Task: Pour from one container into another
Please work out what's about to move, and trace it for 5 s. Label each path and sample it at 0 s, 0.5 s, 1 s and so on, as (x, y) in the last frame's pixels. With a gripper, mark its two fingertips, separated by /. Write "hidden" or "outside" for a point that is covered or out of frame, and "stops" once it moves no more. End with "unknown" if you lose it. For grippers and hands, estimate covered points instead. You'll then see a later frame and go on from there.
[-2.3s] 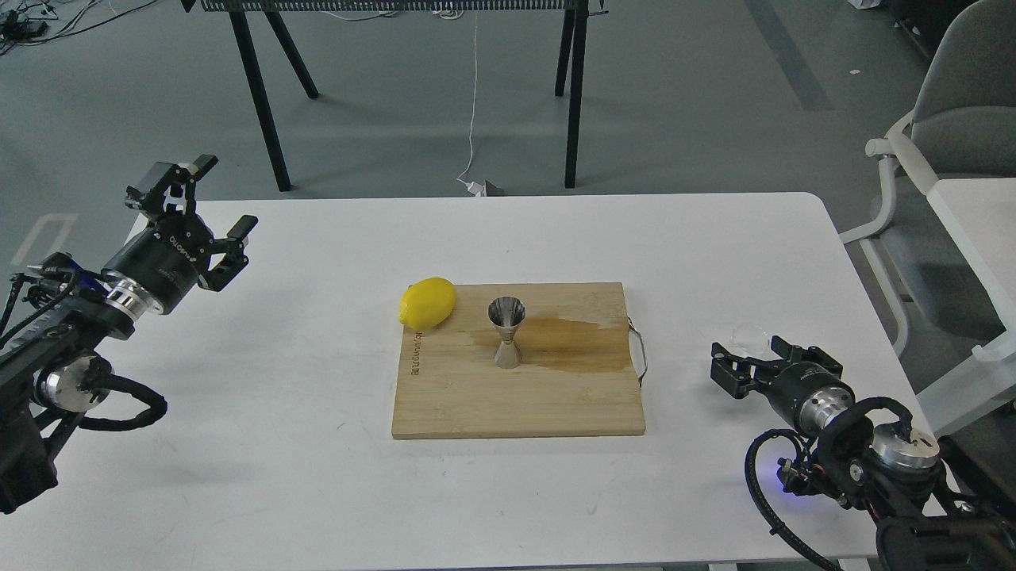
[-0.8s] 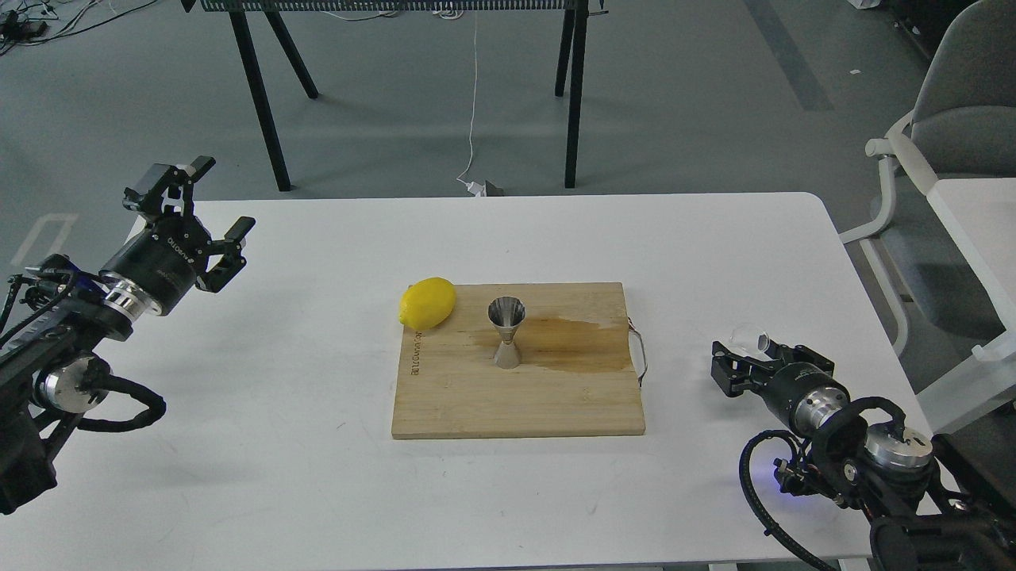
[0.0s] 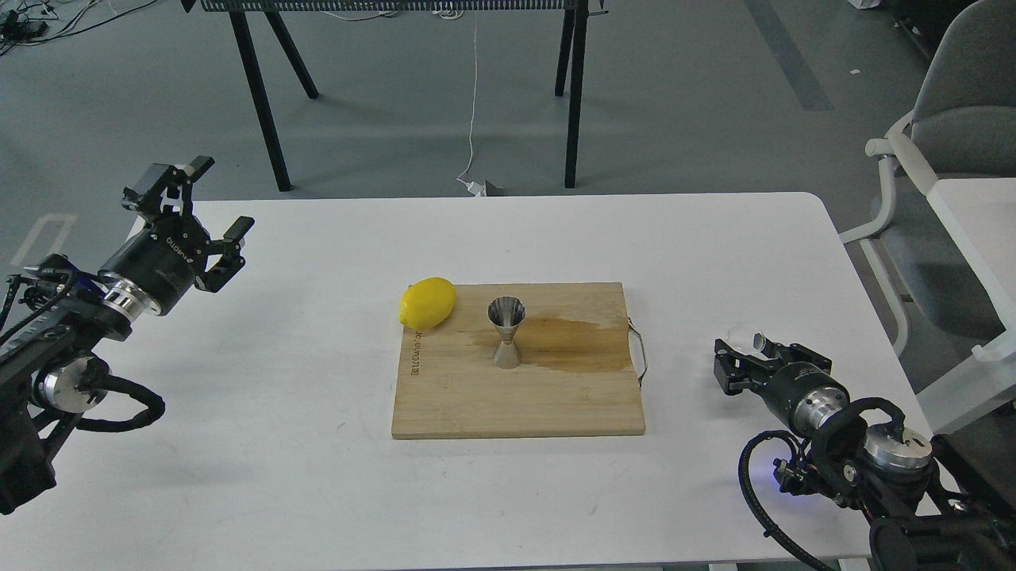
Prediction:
small clear glass cup: (741, 344) (740, 344) (738, 343) (727, 341) (710, 336) (705, 327) (670, 301) (624, 285) (577, 275) (543, 264) (525, 268)
robot's right gripper: (757, 339)/(723, 343) (753, 338)/(724, 342) (749, 338)/(723, 342) (742, 336)/(716, 342) (721, 327)/(696, 335) (718, 322)/(693, 332) (678, 292)/(656, 306) (630, 272)/(610, 290) (584, 262)/(565, 284) (549, 247)/(534, 272) (529, 249)/(517, 276)

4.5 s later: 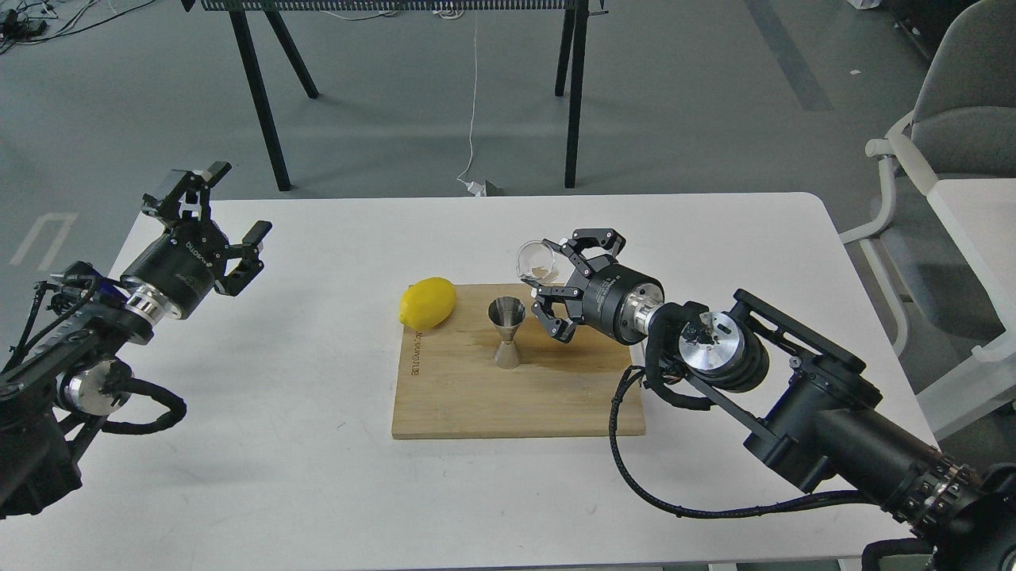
small clear glass cup: (540, 263) (524, 268) (529, 259) (530, 268) (521, 265) (532, 270) (525, 263) (520, 264) stops
robot's right gripper: (545, 246)/(530, 271) (528, 250)/(517, 277) (530, 239)/(521, 268) (531, 249)/(524, 278) (520, 243)/(517, 272) (528, 249)/(527, 278) (522, 239)/(525, 268) (515, 241)/(521, 269) (510, 241)/(519, 268) (506, 244)/(517, 270) (507, 249)/(520, 273)

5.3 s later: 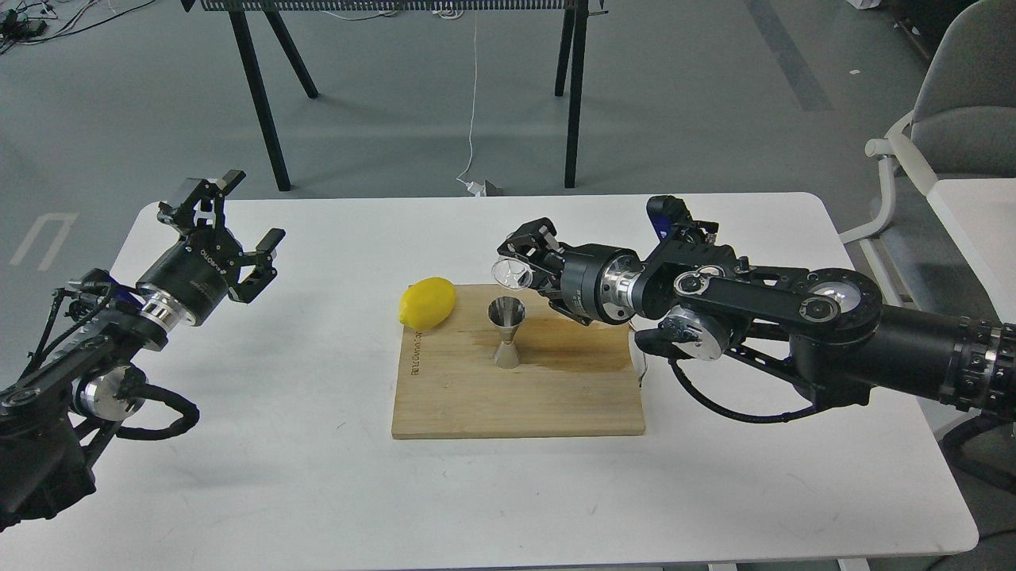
small clear glass cup: (514, 270) (511, 262) (510, 258) (510, 261) (509, 265) (504, 266) (500, 268) (502, 269) (510, 267) (527, 245) (550, 214)
robot's right gripper: (506, 248)/(520, 272) (502, 247)/(519, 269) (499, 236)/(517, 255) (498, 242)/(517, 261) (495, 253)/(515, 271) (469, 265)/(490, 281) (483, 257)/(505, 273) (491, 260)/(513, 275) (496, 260)/(519, 272) (490, 256)/(513, 267) (530, 203)/(548, 222)

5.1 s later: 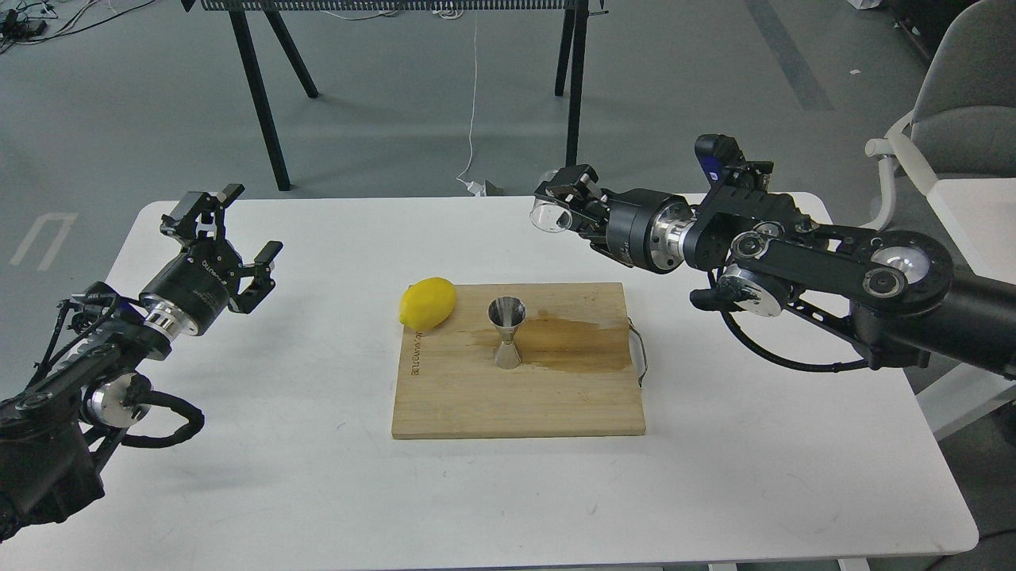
small clear glass cup: (554, 209) (634, 232) (722, 274) (771, 313) (779, 333) (778, 344) (775, 350) (765, 356) stops
robot's right gripper: (541, 192)/(557, 213) (624, 190)/(620, 220) (733, 255)/(712, 279) (795, 301)/(768, 316) (787, 319)/(759, 328) (792, 339)/(763, 346) (789, 343)/(757, 352) (784, 344)/(746, 354) (791, 346)/(739, 359) (788, 359)/(730, 375) (811, 312)/(749, 338)

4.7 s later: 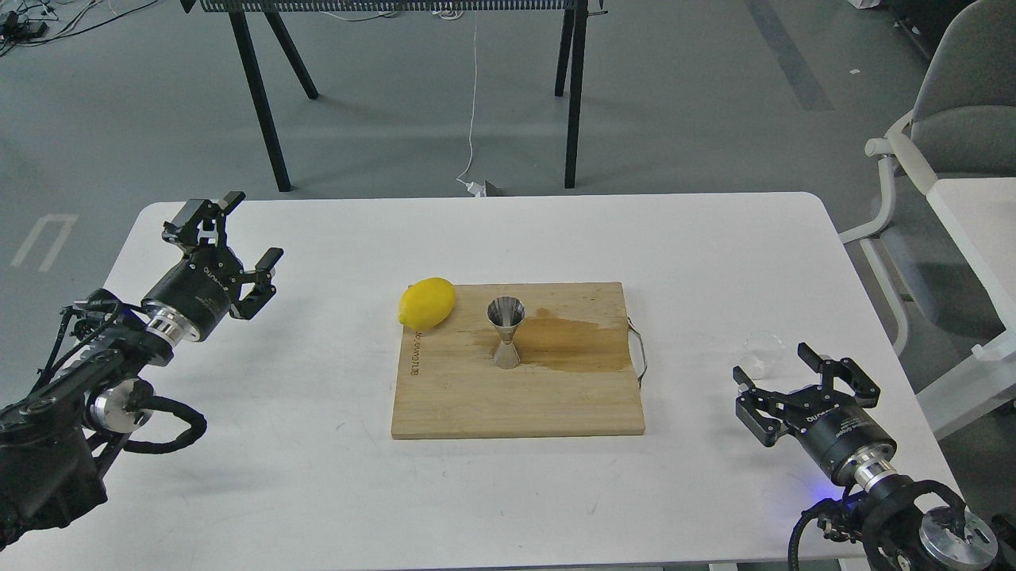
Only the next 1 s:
robot's left gripper: (242, 197)/(276, 249) (235, 195)/(272, 246) (183, 190)/(229, 240)
robot's right gripper: (801, 349)/(741, 369) (832, 258)/(765, 287) (848, 149)/(777, 185)

